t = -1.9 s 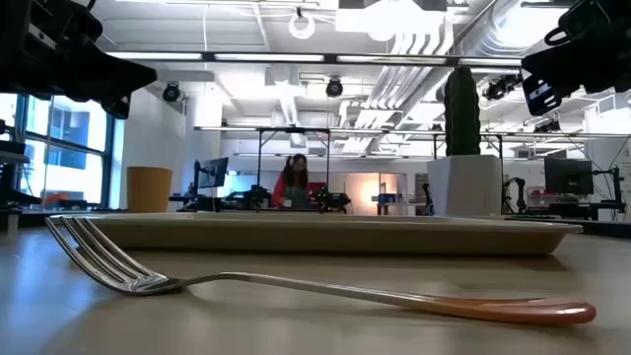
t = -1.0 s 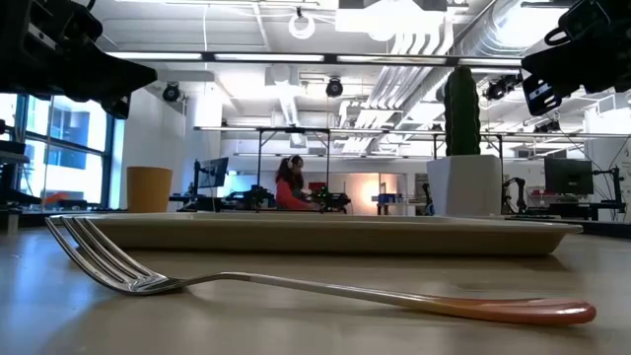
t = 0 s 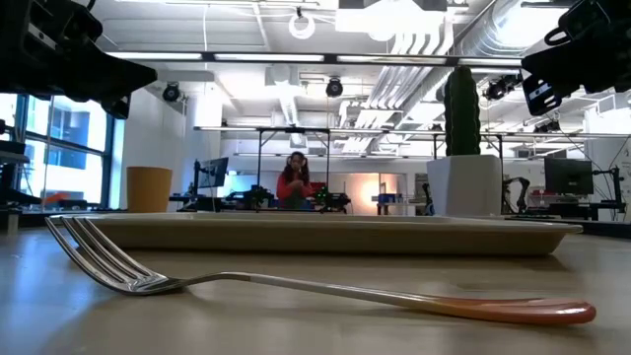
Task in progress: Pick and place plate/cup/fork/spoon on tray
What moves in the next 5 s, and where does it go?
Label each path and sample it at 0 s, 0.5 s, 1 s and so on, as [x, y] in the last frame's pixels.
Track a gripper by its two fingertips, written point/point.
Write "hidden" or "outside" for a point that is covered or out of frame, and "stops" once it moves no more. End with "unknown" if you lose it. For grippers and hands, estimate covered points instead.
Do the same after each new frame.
robot's left gripper: [156, 76]/[156, 76] [156, 76]/[156, 76] [156, 76]/[156, 76] [169, 86]/[169, 86] [168, 60]/[168, 60] [198, 51]/[198, 51] [284, 72]/[287, 58] [456, 69]/[472, 43] outside outside outside
robot's right gripper: [525, 65]/[525, 65] [525, 65]/[525, 65] [524, 65]/[524, 65] [491, 37]/[491, 37] [469, 54]/[469, 54] [434, 39]/[434, 39] [438, 36]/[438, 36] [504, 46]/[505, 57] [549, 58]/[547, 72] [596, 39]/[588, 57] [596, 30]/[587, 50]

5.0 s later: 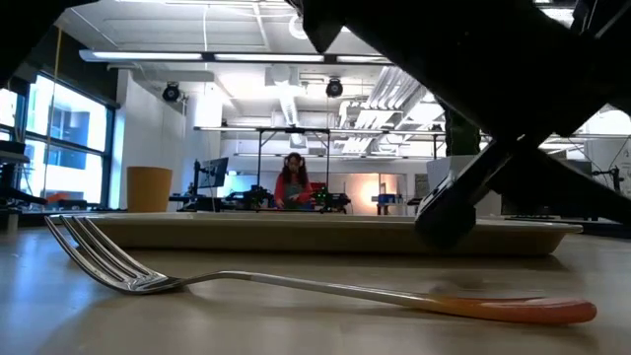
orange plate: hidden hidden hidden hidden hidden [601, 119] [461, 162] [321, 204] [318, 207] [314, 211] [313, 212]
robot's left gripper: outside outside outside outside outside [489, 134]/[489, 134] [309, 138]/[309, 138] [274, 192]/[274, 192] [272, 193]/[272, 193] [263, 201]/[267, 200] [263, 164]/[269, 161]
robot's right gripper: [596, 30]/[587, 50] [601, 27]/[590, 48] [614, 21]/[600, 43] outside/[615, 35] outside/[623, 27] outside outside/[567, 3] [536, 10]/[540, 28] [511, 14]/[516, 28] [497, 36]/[507, 46] [463, 86]/[478, 94]

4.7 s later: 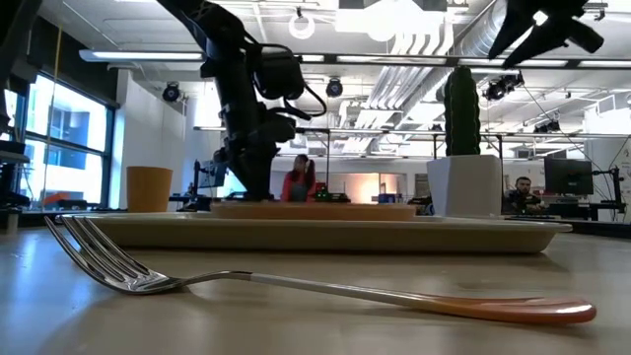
metal fork with reddish-brown handle: [319, 280] [319, 280] [319, 280] [319, 280] [319, 280] [319, 280] [351, 230] [390, 167] [425, 121] [444, 143] [451, 187]
robot's left gripper: [260, 198]/[266, 197] [265, 136]/[272, 132] [272, 89]/[279, 73] outside [308, 111]/[294, 76] [263, 295]/[239, 310] [245, 243]/[242, 243] [370, 132]/[369, 132] [410, 120]/[409, 120] [445, 137]/[444, 138] [444, 205]/[442, 206]
robot's right gripper: [488, 61]/[500, 69] [445, 101]/[461, 110] [430, 78]/[443, 88] [458, 47]/[467, 61] [491, 34]/[498, 50] [514, 32]/[521, 49] [531, 20]/[537, 40] outside outside [447, 9]/[459, 24] [426, 37]/[439, 50]

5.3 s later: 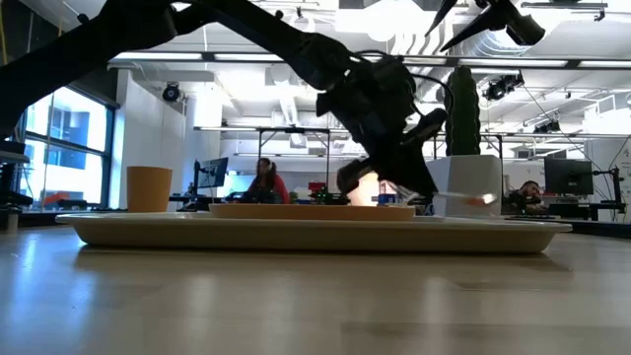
robot's left gripper: [435, 197]/[434, 198] [430, 206]/[428, 207] [433, 204]/[425, 209] [434, 157]/[430, 159] [400, 100]/[400, 99] [323, 97]/[323, 97] [245, 45]/[245, 45] [157, 67]/[157, 67] [101, 37]/[101, 37] [82, 46]/[81, 45] [25, 85]/[25, 85]
robot's right gripper: [425, 38]/[438, 52] [425, 39]/[438, 52] [425, 38]/[438, 52] [418, 29]/[430, 43] [407, 8]/[417, 24] outside outside/[374, 10] outside/[322, 11] [185, 3]/[203, 30] [102, 24]/[125, 51] [86, 77]/[109, 100]

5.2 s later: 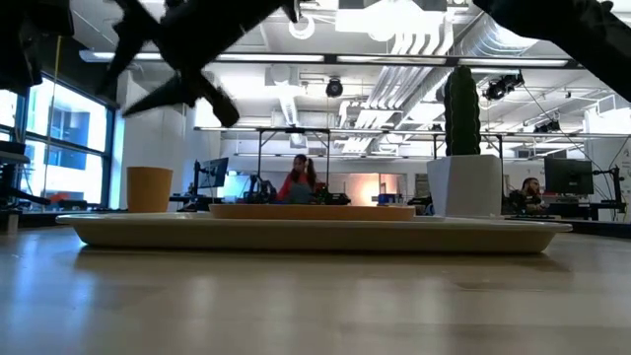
robot's left gripper: [25, 85]/[25, 85] [10, 47]/[10, 47] outside outside outside outside outside outside outside [111, 3]/[112, 1] outside
robot's right gripper: [97, 94]/[120, 114] [56, 78]/[91, 107] [143, 95]/[175, 113] [283, 91]/[303, 94] [287, 89]/[308, 107] [399, 94]/[415, 113] [398, 95]/[412, 116] [398, 95]/[412, 116] [382, 70]/[395, 95] outside outside

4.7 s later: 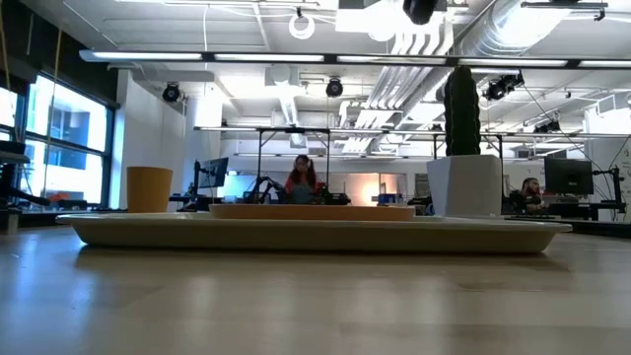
metal spoon with reddish-brown handle: hidden hidden hidden hidden hidden hidden [452, 114] [463, 206] [459, 217] stops
robot's left gripper: outside outside outside outside outside [260, 22]/outside [220, 63]/[227, 46] [222, 86]/[229, 74] [204, 112]/[212, 104] [193, 113]/[200, 109] [162, 133]/[173, 136]
robot's right gripper: outside outside outside outside outside [392, 1]/[392, 1] [419, 119]/[419, 119] [440, 198]/[440, 198] [439, 209]/[441, 211] [415, 193]/[425, 200] [376, 121]/[385, 129]

